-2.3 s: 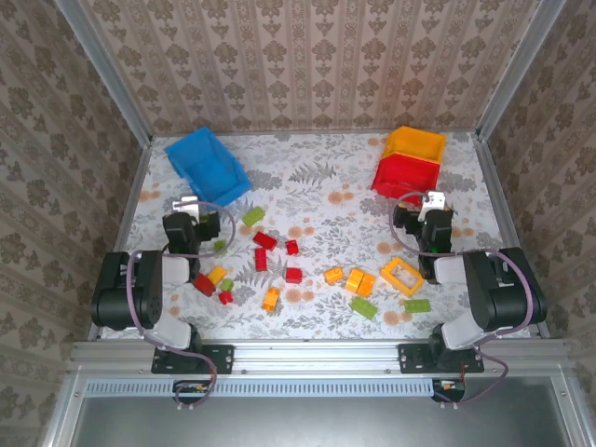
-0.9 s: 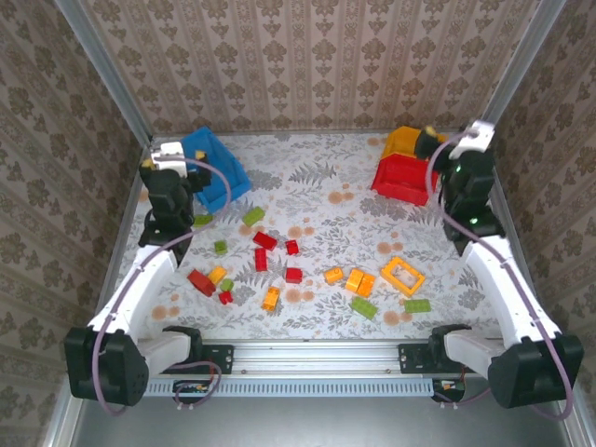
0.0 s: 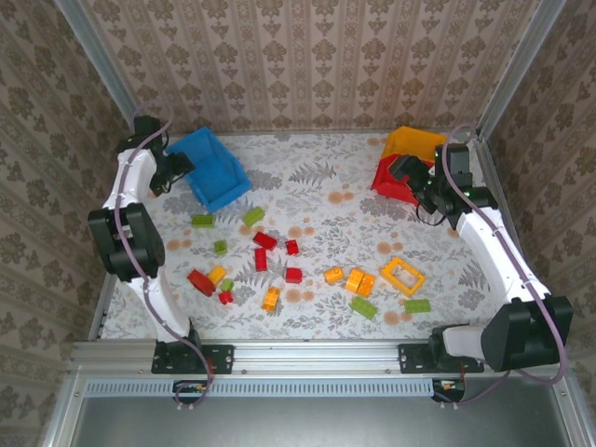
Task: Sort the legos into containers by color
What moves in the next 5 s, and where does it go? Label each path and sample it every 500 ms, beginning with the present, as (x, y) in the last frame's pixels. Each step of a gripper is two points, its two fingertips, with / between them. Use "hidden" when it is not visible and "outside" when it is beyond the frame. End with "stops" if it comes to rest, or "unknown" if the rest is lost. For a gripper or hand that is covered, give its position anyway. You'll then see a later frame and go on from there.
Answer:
blue plastic bin: (209, 169) (208, 170) (205, 174) (209, 179) (218, 185) (226, 178) (235, 171) (243, 164) (250, 167) (257, 169) (262, 172)
yellow plastic bin: (413, 149) (413, 149) (413, 149) (413, 149) (413, 149) (413, 149) (413, 149) (413, 149) (382, 164) (350, 179) (325, 190)
red plastic bin: (406, 178) (406, 178) (406, 178) (406, 178) (406, 178) (406, 178) (406, 178) (406, 178) (392, 182) (379, 187) (367, 190)
long green lego brick: (203, 221) (203, 222) (202, 224) (204, 233) (208, 247) stops
long green lego brick: (253, 216) (253, 216) (253, 216) (255, 215) (259, 214) (262, 219) (264, 223) (267, 227) stops
robot's left gripper: (167, 188)/(188, 173) (187, 189)/(197, 185) (181, 188)/(185, 187) (178, 209)/(182, 208) (190, 201)/(194, 200) (208, 189)/(212, 188) (231, 197)/(235, 197) (218, 180)/(222, 179) (222, 182)/(226, 181) (230, 183)/(234, 183) (236, 180)/(240, 180)
robot's right gripper: (395, 169)/(417, 191) (391, 173)/(409, 195) (389, 173)/(407, 194) (385, 176)/(402, 195) (385, 176)/(402, 195) (394, 177)/(411, 197) (407, 175)/(417, 199) (406, 183)/(410, 202) (410, 194)/(412, 198) (397, 192)/(399, 192) (381, 183)/(383, 183)

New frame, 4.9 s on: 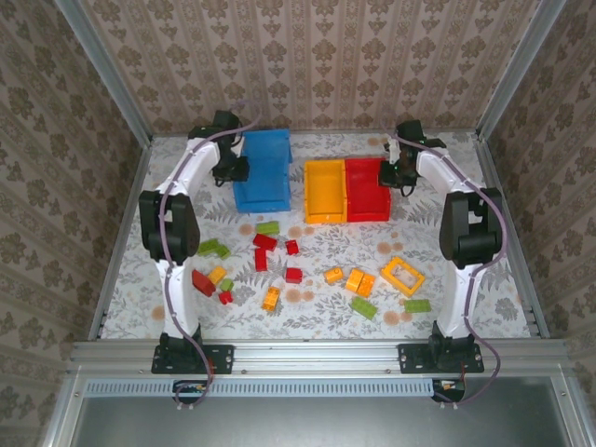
large dark red lego piece: (201, 282) (201, 282) (201, 282) (201, 282) (201, 282) (201, 282) (201, 282) (201, 282) (203, 278) (227, 252) (317, 179)
robot's left gripper: (237, 180)/(241, 180) (236, 183)/(240, 183) (229, 178)/(244, 177) (219, 185)/(236, 183) (209, 253)/(230, 255) (212, 259)/(231, 262) (159, 236)/(181, 224) (140, 242)/(161, 226) (138, 246)/(160, 231) (166, 235)/(185, 222) (245, 213)/(263, 209)
robot's right gripper: (382, 184)/(384, 184) (378, 181)/(382, 181) (379, 171)/(394, 174) (390, 174)/(405, 181) (322, 238)/(338, 237) (309, 243)/(324, 241) (237, 292)/(250, 275) (203, 290)/(217, 272) (197, 292)/(206, 282) (221, 266)/(228, 259) (314, 179)/(323, 178)

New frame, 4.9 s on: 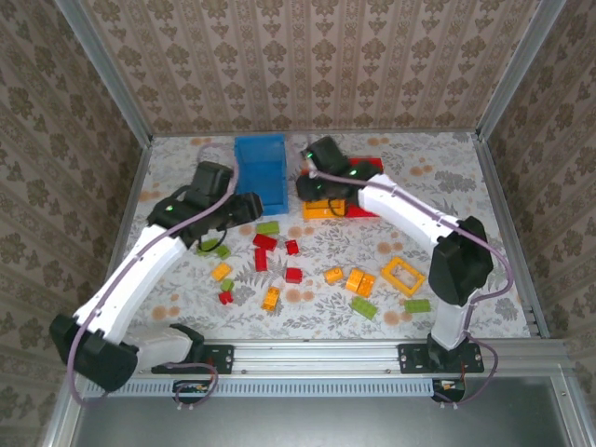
large dark red lego piece: (309, 180) (323, 182) (322, 188) (319, 196) hidden (319, 196) stops
yellow lego window frame: (402, 276) (402, 276) (402, 276) (402, 276) (402, 276) (402, 276) (399, 271) (392, 261) (317, 173) (264, 153) (262, 156)
robot's left gripper: (237, 211)/(255, 206) (253, 216)/(271, 212) (254, 224)/(271, 222) (273, 227)/(290, 227) (351, 242)/(367, 252) (379, 258)/(393, 269) (384, 263)/(394, 271) (383, 260)/(387, 263) (293, 171)/(299, 172) (243, 154)/(249, 154) (243, 157)/(249, 157)
robot's right gripper: (300, 191)/(310, 189) (317, 179)/(326, 179) (314, 183)/(327, 184) (316, 169)/(334, 169) (415, 191)/(435, 200) (445, 211)/(468, 225) (446, 213)/(467, 227) (439, 216)/(458, 226) (376, 200)/(393, 202) (302, 181)/(317, 181) (295, 173)/(309, 174)

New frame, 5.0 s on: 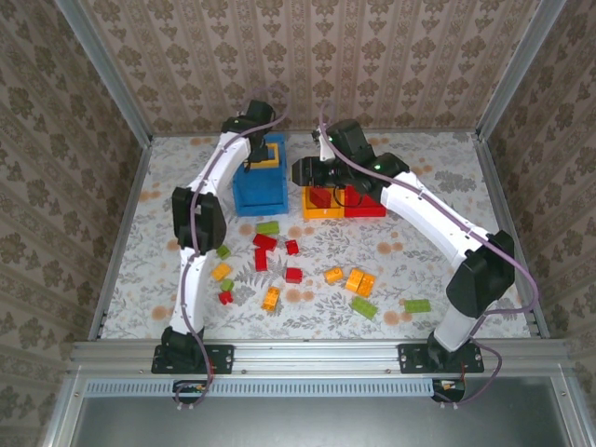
yellow lego window frame: (262, 156) (264, 163) (265, 170) stops
long green lego brick: (417, 305) (417, 305) (417, 305) (417, 305) (417, 305) (417, 305) (413, 297) (391, 255) (370, 212) (361, 196) (361, 196)
robot's left gripper: (243, 157)/(249, 157) (248, 167)/(257, 167) (248, 165)/(264, 164) (248, 161)/(269, 159) (319, 237)/(336, 248) (328, 239)/(344, 251) (331, 237)/(347, 249) (311, 213)/(330, 219) (267, 189)/(287, 186) (233, 229)/(254, 222) (203, 281)/(226, 263)
robot's right gripper: (295, 173)/(309, 174) (300, 170)/(315, 171) (322, 183)/(338, 184) (392, 236)/(408, 247) (408, 295)/(420, 314) (409, 293)/(416, 313) (411, 300)/(415, 313) (393, 244)/(399, 252) (357, 189)/(367, 193) (354, 190)/(371, 196) (284, 231)/(304, 222)

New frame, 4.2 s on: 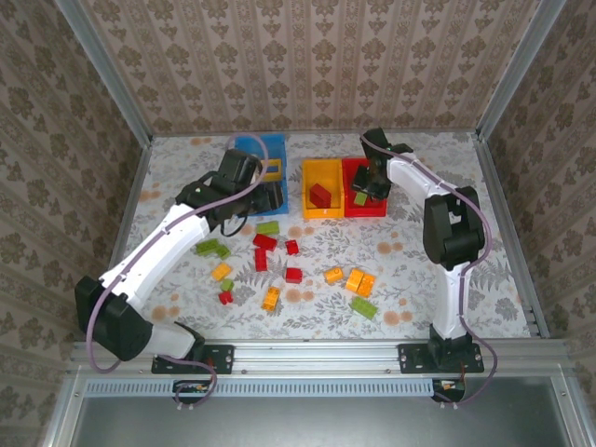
smooth yellow lego brick: (221, 271) (221, 271) (221, 271) (221, 271) hidden hidden (264, 198) stops
robot's left gripper: (255, 201)/(276, 197) (211, 256)/(233, 246) (208, 278)/(230, 260) (214, 285)/(229, 272) (225, 250)/(237, 242) (251, 198)/(264, 194) (251, 198)/(270, 192) (247, 204)/(267, 196) (234, 230)/(255, 222) (232, 238)/(253, 229) (238, 238)/(259, 230)
robot's right gripper: (356, 190)/(369, 195) (341, 183)/(363, 187) (282, 247)/(300, 237) (280, 250)/(298, 240) (293, 224)/(312, 220) (309, 193)/(328, 196) (315, 195)/(335, 199) (292, 246)/(313, 240) (289, 254)/(309, 248) (289, 248)/(299, 246) (292, 239)/(301, 236)

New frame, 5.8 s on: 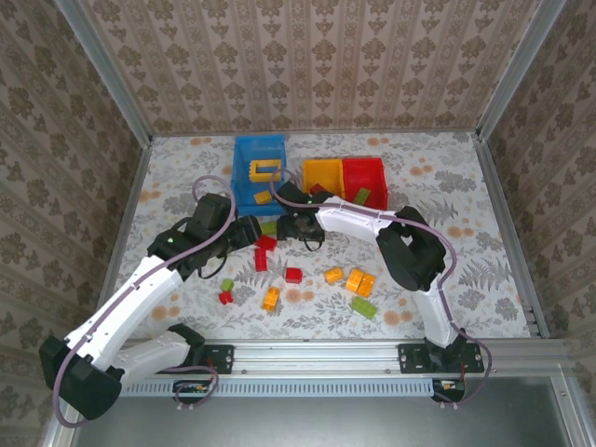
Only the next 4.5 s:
small red lego brick: hidden (291, 224) hidden hidden hidden hidden (322, 179) stops
robot's left gripper: (232, 235)/(254, 227) (231, 237)/(253, 230) (231, 238)/(253, 231) (238, 237)/(259, 230) (273, 224)/(294, 220) (273, 222)/(295, 219) (240, 228)/(262, 220) (238, 271)/(260, 263) (259, 299)/(284, 301) (267, 301)/(278, 302)
robot's right gripper: (286, 234)/(311, 235) (285, 219)/(309, 226) (293, 220)/(306, 225) (300, 224)/(310, 226) (321, 174)/(330, 175) (316, 178)/(334, 179) (318, 172)/(340, 172) (305, 254)/(323, 246) (304, 258)/(322, 248) (311, 258)/(329, 250)

